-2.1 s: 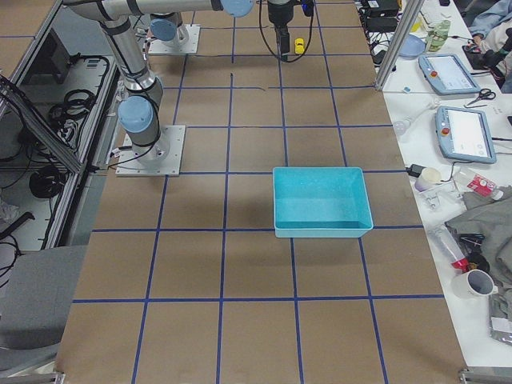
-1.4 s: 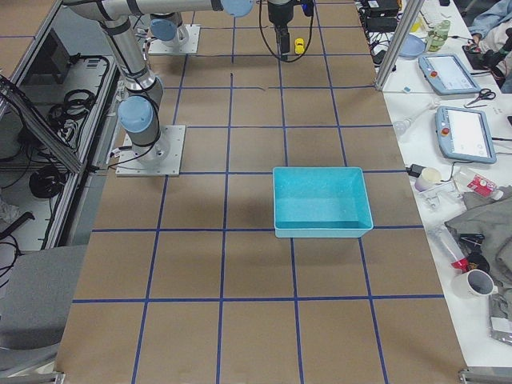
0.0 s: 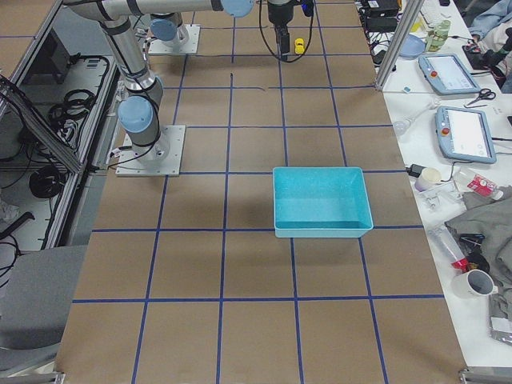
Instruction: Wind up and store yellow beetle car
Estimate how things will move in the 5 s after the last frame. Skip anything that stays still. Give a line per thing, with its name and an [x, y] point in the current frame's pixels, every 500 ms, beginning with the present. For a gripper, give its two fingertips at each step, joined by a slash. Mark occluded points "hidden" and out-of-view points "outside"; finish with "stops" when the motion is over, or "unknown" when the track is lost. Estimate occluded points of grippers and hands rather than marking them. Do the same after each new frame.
robot's left gripper: outside outside outside outside outside outside/[298, 3] [288, 13]/[305, 13] [291, 29]/[308, 28] [292, 39]/[308, 38] [290, 43]/[306, 44] [289, 44]/[305, 46]

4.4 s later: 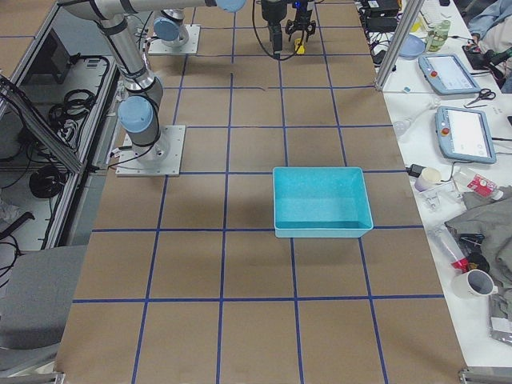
yellow beetle toy car: [299, 46] [299, 45] [299, 43] [300, 45] [301, 50] [300, 50] [299, 49] [299, 45] [299, 40] [298, 35] [297, 31]
robot's left gripper: [290, 43]/[306, 43] [289, 44]/[305, 46] [293, 46]/[301, 47] [298, 44]/[305, 44] [297, 51]/[305, 52] [296, 53]/[304, 54] [296, 50]/[304, 51] [297, 44]/[305, 45] [296, 40]/[304, 41] [295, 36]/[302, 37] [294, 31]/[301, 32]

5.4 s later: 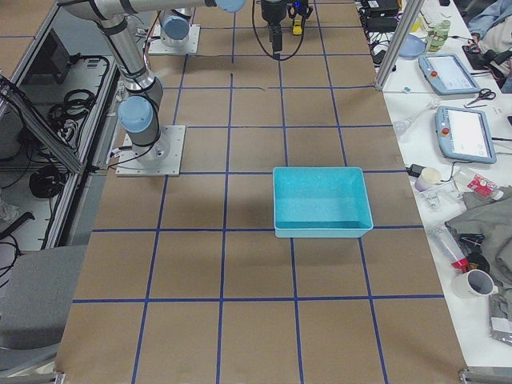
yellow beetle toy car: [297, 27] [296, 33] [295, 48] [296, 83] [298, 117] [300, 152] [301, 166] stops
robot's left gripper: [293, 27]/[300, 28] [291, 22]/[301, 23] [292, 13]/[308, 14] outside/[308, 1] outside outside outside outside outside outside outside
robot's right gripper: [274, 44]/[277, 60] [274, 44]/[277, 60] [274, 44]/[277, 59] [274, 44]/[277, 59] [274, 44]/[277, 60] [274, 44]/[277, 60] [273, 46]/[280, 61] [277, 77]/[292, 92] [291, 113]/[312, 123] [304, 141]/[327, 140] [299, 160]/[321, 157]

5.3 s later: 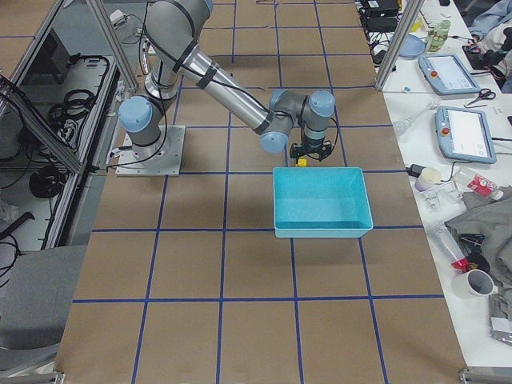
yellow beetle toy car: [301, 166] [301, 166] [301, 166] [303, 159] [306, 149] [313, 168] [314, 183] [314, 197] [314, 202] stops
robot's right gripper: [297, 164]/[318, 163] [292, 168]/[311, 169] [291, 169]/[305, 170] [295, 163]/[306, 165] [304, 146]/[315, 150] [315, 161]/[325, 168] [315, 182]/[320, 192] [317, 197]/[317, 208] stops

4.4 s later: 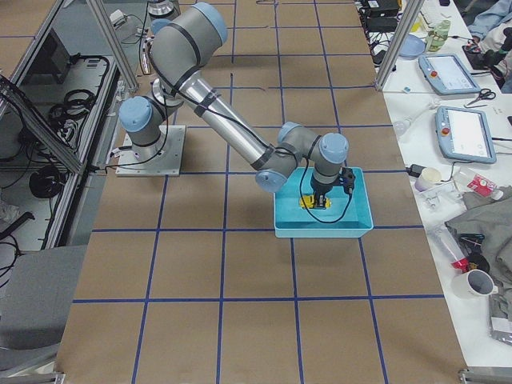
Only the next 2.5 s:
robot's right gripper: [315, 199]/[315, 209] [314, 199]/[314, 209] [313, 181]/[314, 201] [304, 124]/[307, 144] [287, 65]/[287, 82] [284, 45]/[285, 61]

